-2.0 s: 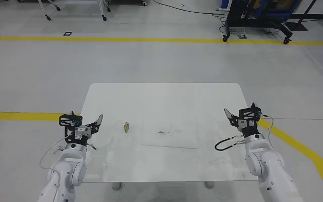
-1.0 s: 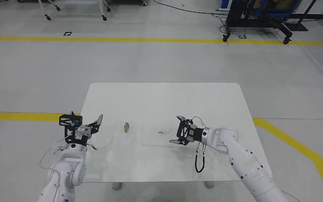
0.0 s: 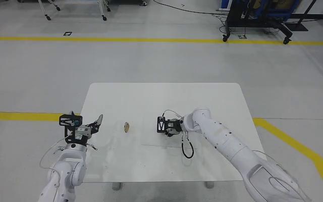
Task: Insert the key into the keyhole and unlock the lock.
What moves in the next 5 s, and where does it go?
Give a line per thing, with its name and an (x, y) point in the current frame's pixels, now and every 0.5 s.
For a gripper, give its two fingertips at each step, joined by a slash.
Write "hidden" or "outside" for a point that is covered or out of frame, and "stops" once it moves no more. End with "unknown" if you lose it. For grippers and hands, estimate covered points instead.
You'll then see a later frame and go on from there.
small silver key: hidden hidden (160, 122) (172, 123) (173, 116) (171, 109) (163, 109) (157, 109) (155, 109) (152, 108) (148, 107)
robot's left gripper: (73, 112)/(105, 116) (73, 112)/(105, 116) (73, 112)/(105, 116) (73, 112)/(105, 116) (113, 106)/(133, 116) (139, 109)/(149, 121) (147, 109)/(143, 119) (153, 110)/(153, 114) (155, 110)/(156, 112) (154, 110)/(154, 110) (146, 110)/(146, 110)
robot's right gripper: (159, 132)/(159, 130) (157, 130)/(157, 130) (160, 122)/(160, 122) (172, 123)/(172, 123) (174, 113)/(174, 113) (175, 107)/(175, 107) (164, 106)/(164, 106) (159, 106)/(158, 106) (156, 107)/(156, 107) (157, 106)/(157, 106) (161, 111)/(160, 104)

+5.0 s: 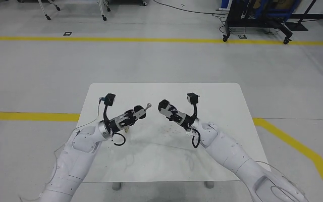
small silver key: (148, 107) (148, 118) (153, 126) (154, 127) (154, 123) (174, 112) (184, 107) stops
robot's left gripper: (146, 110)/(146, 110) (145, 120)/(145, 120) (150, 129)/(150, 130) (152, 129)/(152, 129) (150, 126)/(151, 127) (112, 115)/(125, 131) (114, 120)/(135, 135) (124, 122)/(135, 128) (127, 125)/(131, 127) (130, 125)/(130, 125) (128, 122)/(132, 125)
robot's right gripper: (161, 111)/(160, 104) (156, 121)/(162, 106) (159, 131)/(158, 118) (155, 128)/(155, 123) (154, 125)/(154, 125) (179, 107)/(179, 107) (186, 107)/(186, 107) stops

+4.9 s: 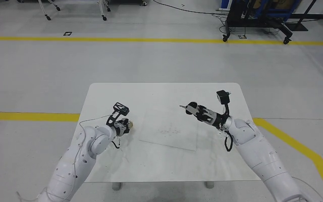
small silver key: (184, 107) (184, 107) (184, 107) (182, 105) (173, 100) (171, 99) (171, 99) (169, 101) (168, 104) (167, 108) (167, 113)
brass padlock: (130, 125) (129, 125) (129, 124) (133, 122) (139, 116) (142, 116) (147, 114) (151, 115) (154, 114) (157, 111) (160, 110)
robot's left gripper: (129, 123)/(131, 124) (129, 123)/(131, 125) (129, 121)/(129, 121) (132, 118)/(133, 118) (142, 111)/(142, 111) (142, 111)/(142, 111) (151, 113)/(151, 113) (155, 112)/(155, 111) (163, 110)/(163, 110) stops
robot's right gripper: (186, 107)/(186, 107) (186, 107)/(186, 107) (186, 107)/(186, 107) (185, 107)/(185, 107) (173, 99)/(173, 99) (173, 99)/(173, 99) (171, 100)/(171, 100) (173, 99)/(173, 99) (165, 110)/(165, 110) (168, 112)/(168, 111) (166, 114)/(166, 114)

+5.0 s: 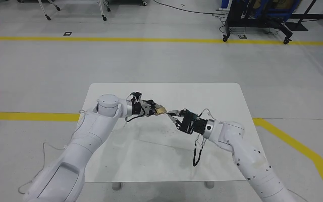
small silver key: (167, 113) (169, 118) (166, 119) (165, 119) (165, 118) (165, 118) (163, 117) (169, 115) (172, 111) (170, 109) (172, 109)
brass padlock: (160, 110) (161, 110) (161, 111) (161, 111) (161, 112) (161, 112) (161, 110) (160, 102) stops
robot's left gripper: (163, 108)/(163, 107) (164, 107)/(165, 107) (165, 108)/(165, 108) (164, 109)/(164, 109) (165, 110)/(165, 110) (165, 110)/(165, 110) (165, 110)/(165, 109) (163, 97)/(163, 97) (163, 99)/(163, 99) stops
robot's right gripper: (166, 114)/(166, 114) (168, 119)/(168, 119) (165, 120)/(165, 120) (166, 118)/(166, 118) (166, 117)/(166, 117) (166, 117)/(166, 117) (163, 119)/(163, 119) (168, 115)/(168, 115) (174, 112)/(174, 112) (168, 110)/(168, 110) (169, 110)/(170, 109)

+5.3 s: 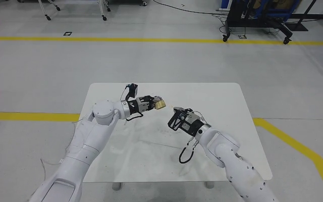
small silver key: (175, 109) (176, 110) (171, 111) (166, 112) (165, 111) (166, 110) stops
robot's right gripper: (174, 109)/(174, 109) (176, 110)/(176, 110) (170, 112)/(170, 112) (166, 112)/(166, 112) (165, 112)/(165, 112) (167, 111)/(167, 111) (165, 110)/(165, 110) (166, 110)/(166, 110) (170, 110)/(167, 106) (174, 117)/(164, 105) (166, 127)/(179, 103)

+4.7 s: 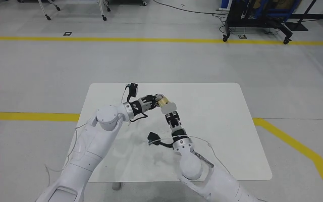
small silver key: (167, 107) (165, 110) (165, 112) (165, 113) (166, 115) (164, 110) (164, 110) (165, 110) (165, 110) (166, 110) (166, 113)
brass padlock: (162, 101) (162, 103) (162, 104) (163, 106) (163, 108) (161, 104) (161, 104) (161, 103) (160, 103) (161, 104) (162, 107)
robot's left gripper: (164, 97)/(164, 97) (165, 99)/(165, 98) (163, 97)/(163, 97) (166, 102)/(166, 102) (166, 103)/(166, 103) (163, 99)/(163, 99) stops
robot's right gripper: (173, 117)/(167, 103) (167, 131)/(184, 103) (165, 142)/(170, 118) (162, 124)/(162, 124) (161, 121)/(161, 121) (162, 119)/(163, 116) (161, 117)/(164, 110) (162, 116)/(165, 109) (164, 110)/(164, 110) (166, 110)/(166, 109) (167, 111)/(167, 110)

